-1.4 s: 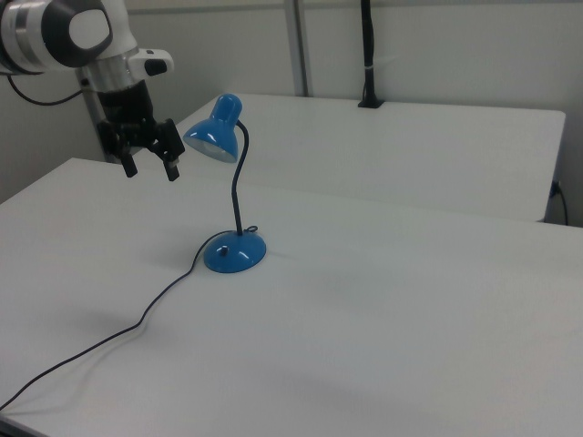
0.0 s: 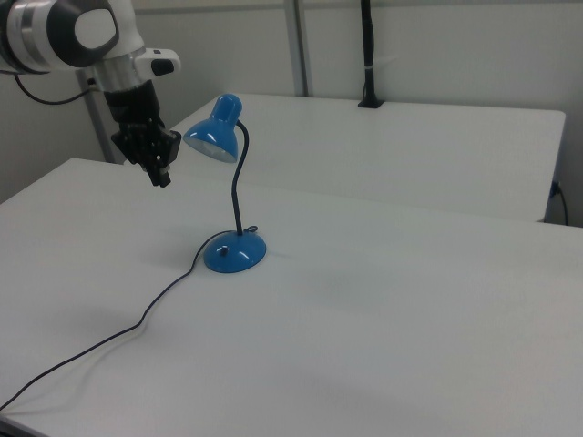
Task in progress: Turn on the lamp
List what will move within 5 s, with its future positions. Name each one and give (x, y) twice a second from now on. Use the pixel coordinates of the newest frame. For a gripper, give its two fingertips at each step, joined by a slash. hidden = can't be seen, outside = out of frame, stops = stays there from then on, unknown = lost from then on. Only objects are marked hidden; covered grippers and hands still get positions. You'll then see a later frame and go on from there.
gripper: (167, 185)/(160, 184) (166, 183)/(165, 183) (187, 206)/(186, 206) (201, 242)/(201, 241) (212, 243)/(211, 243) (221, 247)/(221, 247) (225, 246)/(224, 246) stops

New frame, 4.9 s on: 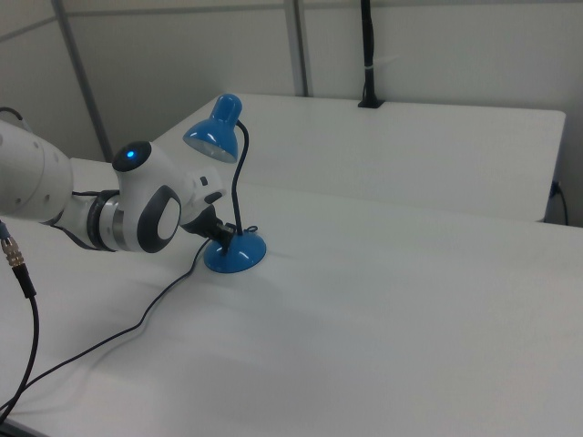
gripper: (228, 244)/(228, 244) (226, 247)/(226, 247) (226, 250)/(226, 250) (228, 248)/(227, 248) (228, 248)/(228, 248) (227, 246)/(227, 246) (227, 246)/(227, 245) (228, 245)/(228, 245) (223, 255)/(223, 255) (197, 253)/(196, 253) (178, 199)/(177, 199)

